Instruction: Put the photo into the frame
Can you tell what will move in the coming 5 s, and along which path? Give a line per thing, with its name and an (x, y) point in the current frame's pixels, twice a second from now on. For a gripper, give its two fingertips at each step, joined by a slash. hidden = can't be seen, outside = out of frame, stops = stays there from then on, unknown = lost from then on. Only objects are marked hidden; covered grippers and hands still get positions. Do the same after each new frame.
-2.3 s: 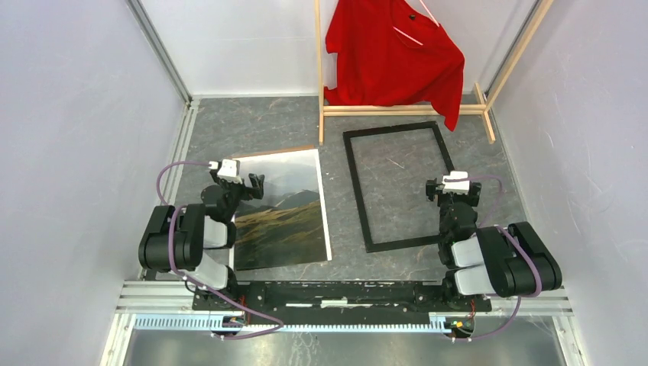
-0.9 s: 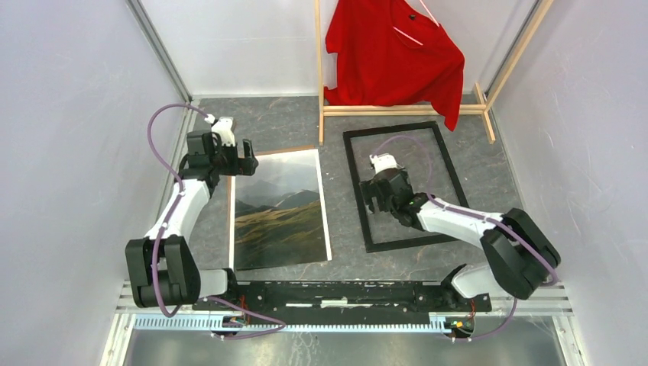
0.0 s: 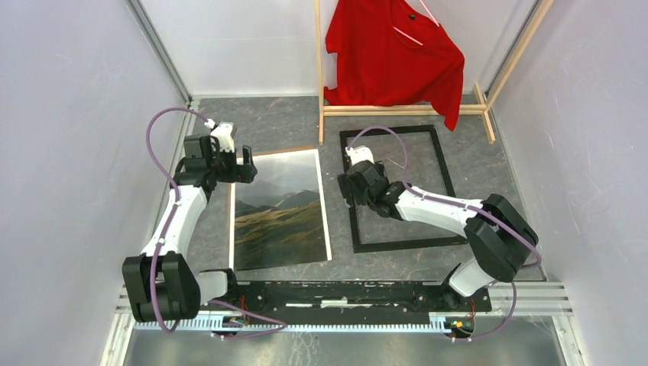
wooden picture frame: (399, 187) (399, 187) (388, 180) (357, 167) (330, 165) (326, 168) (335, 168) (344, 167) (357, 164) (371, 174) (378, 182)
robot's left gripper: (230, 168)/(255, 170) (228, 168)/(253, 170) (225, 171)/(251, 174) (232, 169)/(257, 173) (258, 151)/(281, 161) (277, 135)/(301, 144) (297, 119)/(322, 128) (313, 113)/(337, 124) (314, 113)/(339, 124) (296, 133)/(321, 145) (291, 145)/(316, 156)
robot's right gripper: (349, 195)/(375, 186) (346, 204)/(364, 198) (347, 201)/(351, 200) (318, 161)/(323, 161) (305, 163)/(308, 165) (317, 159)/(319, 162) (340, 147)/(345, 156) (343, 134)/(355, 141) (361, 132)/(370, 134) (406, 149)/(413, 150) (435, 181)/(442, 180)

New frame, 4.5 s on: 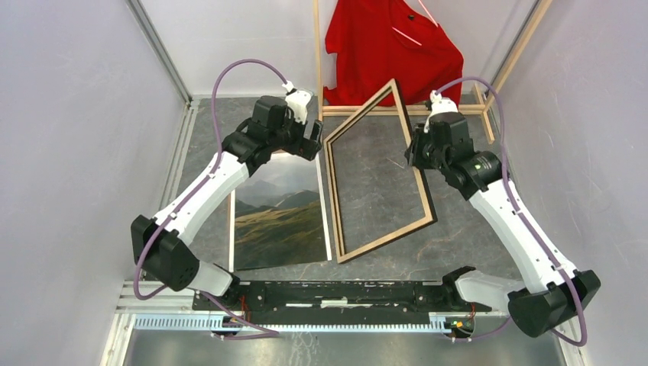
wooden picture frame: (373, 175) (378, 182) (384, 190) (383, 192) (383, 193) (383, 194) (385, 194) (389, 194) (393, 194) stops
robot's left gripper: (295, 134)/(320, 146) (291, 145)/(316, 157) (291, 149)/(315, 161) (288, 153)/(312, 167) (283, 156)/(307, 170) (234, 153)/(260, 158) (221, 168)/(247, 173) (205, 181)/(232, 185) (188, 188)/(215, 193) (191, 199)/(216, 203) (195, 198)/(219, 201)
robot's right gripper: (409, 153)/(417, 153) (436, 182)/(443, 181) (434, 189)/(440, 188) (430, 194)/(436, 192) (427, 195)/(450, 189) (340, 178)/(364, 170) (328, 190)/(346, 183) (340, 190)/(358, 184) (317, 179)/(340, 170) (307, 200)/(328, 193) (301, 196)/(321, 189)

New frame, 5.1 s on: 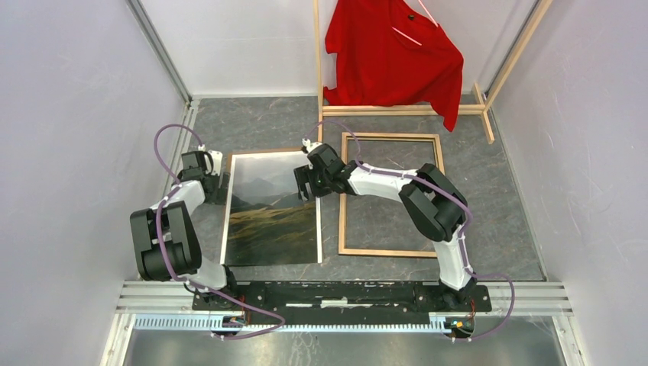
robot's left gripper: (196, 197)/(219, 200) (196, 197)/(220, 200) (196, 196)/(219, 199) (196, 196)/(219, 199) (196, 196)/(219, 199) (196, 196)/(219, 199) (196, 196)/(219, 199) (196, 195)/(219, 198) (195, 192)/(218, 196) (198, 182)/(220, 185) (203, 176)/(225, 180)
robot's right gripper: (300, 196)/(320, 189) (296, 198)/(315, 187) (295, 200)/(313, 185) (294, 204)/(311, 186) (297, 183)/(317, 174) (308, 177)/(330, 170) (300, 174)/(321, 170) (297, 173)/(315, 172) (298, 162)/(318, 159) (308, 168)/(329, 166) (302, 166)/(322, 165)

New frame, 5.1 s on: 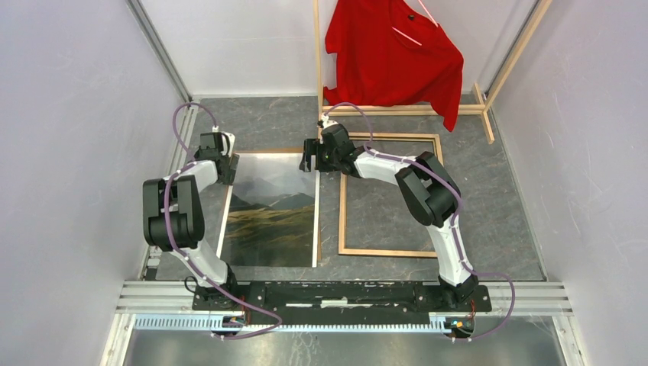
clear plastic sheet: (271, 209) (270, 210) (267, 209) (266, 210) (265, 210) (262, 210) (261, 210) (297, 186) (358, 185) (388, 192) (393, 194)
robot's left gripper: (203, 176)/(225, 180) (204, 175)/(225, 180) (203, 175)/(225, 179) (204, 175)/(225, 179) (204, 175)/(225, 179) (204, 175)/(225, 179) (204, 175)/(225, 180) (206, 177)/(232, 183) (246, 161)/(269, 174) (263, 167)/(283, 183) (260, 170)/(280, 186)
robot's right gripper: (301, 167)/(321, 165) (299, 169)/(319, 166) (287, 162)/(307, 155) (290, 171)/(310, 160) (281, 174)/(300, 159) (273, 171)/(292, 158) (284, 173)/(295, 170) (317, 150)/(317, 150) (394, 135)/(394, 135) (405, 169)/(429, 171) (400, 205)/(423, 214)

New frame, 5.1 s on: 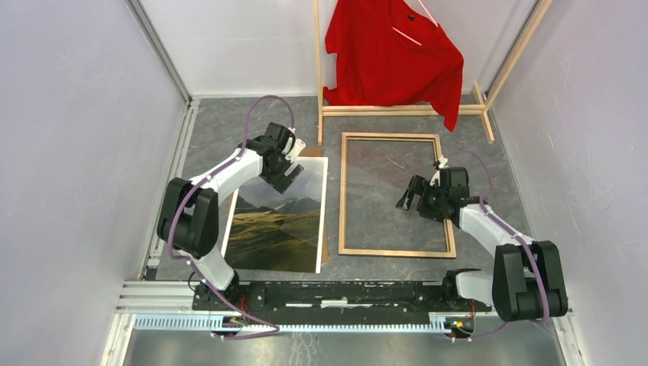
wooden picture frame: (395, 194) (395, 194) (395, 194) (395, 194) (395, 194) (395, 194) (395, 194) (393, 195) (382, 197) (372, 200) (371, 201)
mountain landscape photo: (276, 213) (276, 213) (276, 213) (276, 213) (276, 213) (276, 213) (276, 213) (276, 213) (268, 215) (261, 216) (261, 216)
clear plastic sheet: (393, 194) (393, 194) (393, 194) (393, 194) (387, 191) (391, 178) (404, 171) (405, 173) (394, 176) (382, 176) (375, 172)
brown backing board: (277, 206) (277, 206) (277, 206) (277, 206) (277, 206) (277, 206) (277, 206) (277, 206) (271, 207) (264, 208) (264, 208)
robot's left gripper: (260, 172)/(280, 188) (260, 171)/(280, 187) (260, 172)/(280, 188) (259, 175)/(279, 191) (261, 177)/(281, 193) (268, 167)/(288, 182) (325, 162)/(344, 178) (330, 175)/(346, 186) (328, 185)/(339, 192) (310, 187)/(324, 197) (301, 172)/(320, 187)
robot's right gripper: (397, 205)/(419, 214) (383, 210)/(401, 219) (375, 213)/(387, 223) (377, 214)/(385, 223) (379, 211)/(380, 212) (411, 172)/(411, 172) (440, 160)/(440, 160) (442, 166)/(442, 166) (433, 169)/(433, 169) (421, 171)/(421, 171) (417, 164)/(417, 164)

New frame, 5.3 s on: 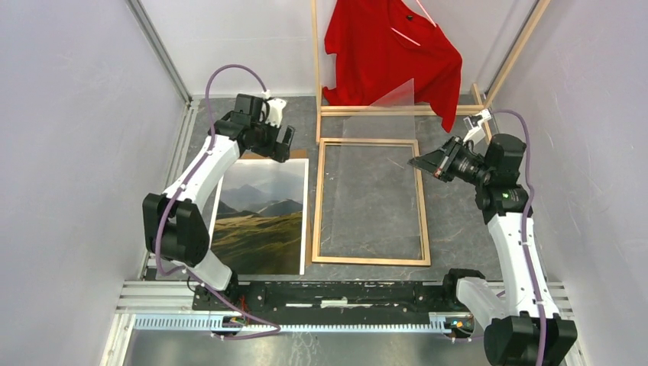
clear plastic sheet: (370, 169) (364, 178) (365, 193) (369, 193) (369, 193) (369, 191) (366, 185) (364, 184) (364, 182) stops
robot's left gripper: (265, 147)/(289, 156) (257, 169)/(281, 178) (256, 172)/(280, 181) (256, 174)/(280, 183) (257, 174)/(281, 183) (260, 175)/(283, 185) (276, 180)/(297, 191) (286, 182)/(306, 195) (289, 184)/(308, 197) (292, 188)/(307, 199) (286, 183)/(302, 193)
robot's right gripper: (410, 160)/(410, 160) (400, 177)/(400, 177) (405, 196)/(405, 196) (413, 194)/(413, 194) (414, 192)/(414, 192) (412, 191)/(412, 191) (407, 182)/(407, 182) (404, 180)/(404, 180) (403, 182)/(403, 182) (403, 178)/(403, 178) (403, 172)/(403, 172)

